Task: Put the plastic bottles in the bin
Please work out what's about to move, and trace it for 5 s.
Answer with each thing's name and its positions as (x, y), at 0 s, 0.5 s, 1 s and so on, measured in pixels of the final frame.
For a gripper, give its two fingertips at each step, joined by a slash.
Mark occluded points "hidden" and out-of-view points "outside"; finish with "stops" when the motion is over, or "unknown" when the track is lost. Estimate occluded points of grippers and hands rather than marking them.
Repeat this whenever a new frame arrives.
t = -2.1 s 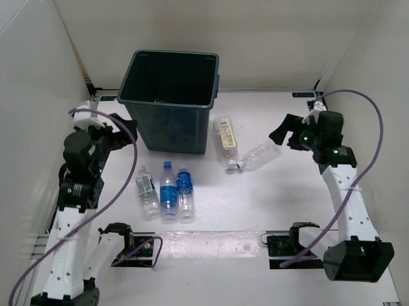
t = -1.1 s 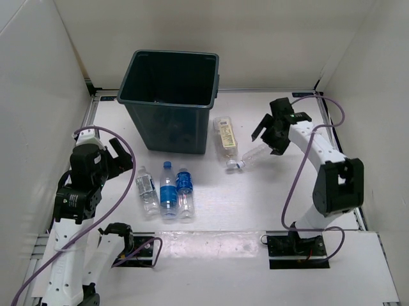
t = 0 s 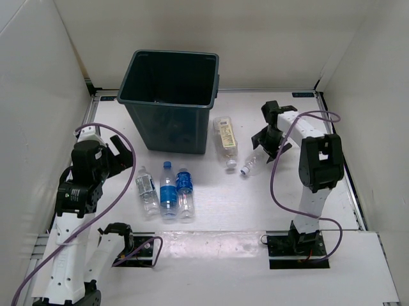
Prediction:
clear unlabelled bottle: (259, 157) (256, 156) (261, 150) (265, 89) (235, 46) (185, 67) (200, 102) stops
robot's right gripper: (256, 150)/(268, 162) (250, 157)/(260, 166) (255, 151)/(265, 160) (273, 93)/(287, 104) (219, 44)/(237, 47) (170, 78)/(191, 72) (196, 66)/(222, 62) (258, 104)/(277, 111) (228, 136)/(246, 139) (217, 138)/(235, 141) (218, 142)/(232, 144)

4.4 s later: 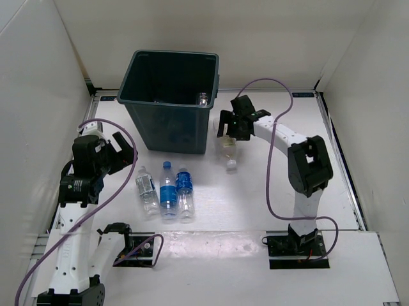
bottle with yellow label: (226, 142) (226, 148) (227, 153) (238, 154) (260, 133) (243, 75) (201, 26) (181, 52) (167, 105) stops
robot's left gripper: (115, 161)/(135, 151) (114, 160)/(134, 151) (114, 161)/(134, 151) (115, 161)/(135, 151) (114, 161)/(134, 151) (114, 162)/(133, 152) (114, 162)/(134, 152) (115, 161)/(135, 151) (115, 161)/(135, 151) (116, 162)/(135, 152) (123, 170)/(142, 160)
robot's right gripper: (218, 136)/(236, 139) (218, 141)/(231, 143) (219, 149)/(233, 153) (232, 149)/(246, 155) (250, 136)/(266, 145) (233, 80)/(253, 85) (192, 27)/(214, 27) (172, 56)/(191, 52) (180, 64)/(205, 60) (253, 104)/(281, 108) (270, 167)/(294, 174)

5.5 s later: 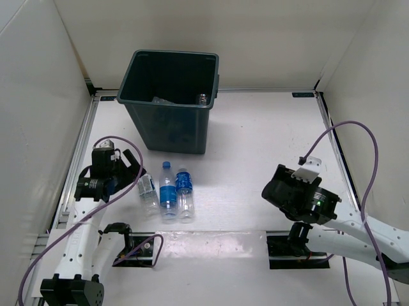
bottle with white and dark label: (148, 193) (148, 193) (148, 193) (148, 193) (148, 193) (147, 193) (144, 188) (120, 134) (115, 69) (175, 78) (183, 99)
robot's left gripper: (126, 182)/(144, 171) (128, 187)/(145, 175) (131, 188)/(149, 176) (134, 188)/(152, 177) (136, 190)/(153, 180) (136, 191)/(154, 181) (138, 190)/(152, 182) (109, 131)/(125, 121) (99, 66)/(116, 56) (146, 44)/(170, 38) (117, 83)/(142, 76)
robot's right gripper: (276, 177)/(299, 185) (272, 176)/(295, 182) (273, 175)/(294, 182) (269, 175)/(289, 181) (267, 176)/(288, 182) (266, 176)/(287, 182) (266, 176)/(287, 182) (266, 175)/(286, 181) (263, 177)/(283, 182) (260, 178)/(280, 182) (259, 178)/(279, 181)

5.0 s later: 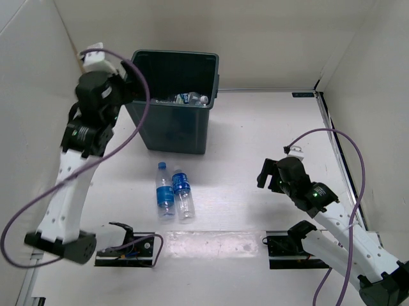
blue-label bottle with blue cap: (165, 193) (165, 193) (165, 193) (165, 193) (165, 193) (165, 193) (165, 193) (162, 193) (153, 173) (125, 140) (145, 48)
robot's left gripper: (117, 83)/(142, 76) (119, 142)/(141, 134) (137, 182)/(156, 176) (144, 181)/(163, 178) (147, 181)/(166, 178) (149, 182)/(169, 179) (152, 185)/(171, 183) (155, 191)/(172, 189) (148, 173)/(162, 171) (121, 141)/(137, 137) (138, 44)/(157, 39)

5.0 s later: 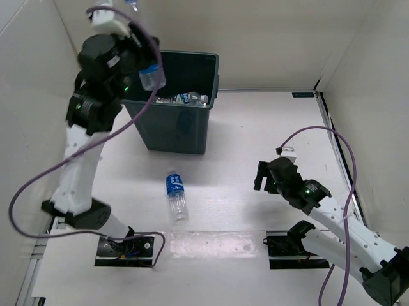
blue-label bottle with blue cap: (144, 48) (186, 85) (197, 83) stops
blue-label bottle with white cap: (176, 195) (176, 195) (176, 195) (176, 195) (176, 195) (176, 195) (176, 195) (176, 195) (176, 195) (174, 192) (148, 150)
robot's left gripper: (138, 44)/(157, 39) (154, 46)/(180, 42) (136, 84)/(162, 81) (137, 134)/(162, 134) (146, 160)/(169, 159) (149, 169)/(171, 166) (156, 172)/(177, 171) (160, 175)/(180, 174) (164, 183)/(184, 182) (167, 182)/(183, 181) (138, 135)/(157, 134)

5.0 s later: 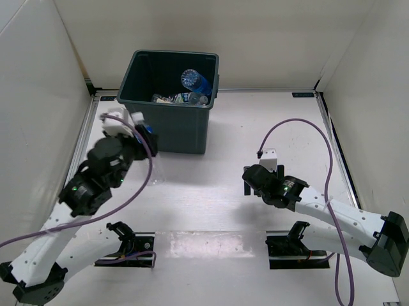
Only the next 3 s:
blue-label bottle with white cap: (148, 150) (146, 87) (158, 79) (151, 91) (148, 95) stops
robot's left gripper: (138, 135)/(157, 134) (138, 50)/(162, 46) (140, 48)/(166, 43) (126, 113)/(150, 107) (147, 152)/(170, 155) (138, 160)/(161, 162) (130, 161)/(153, 160)

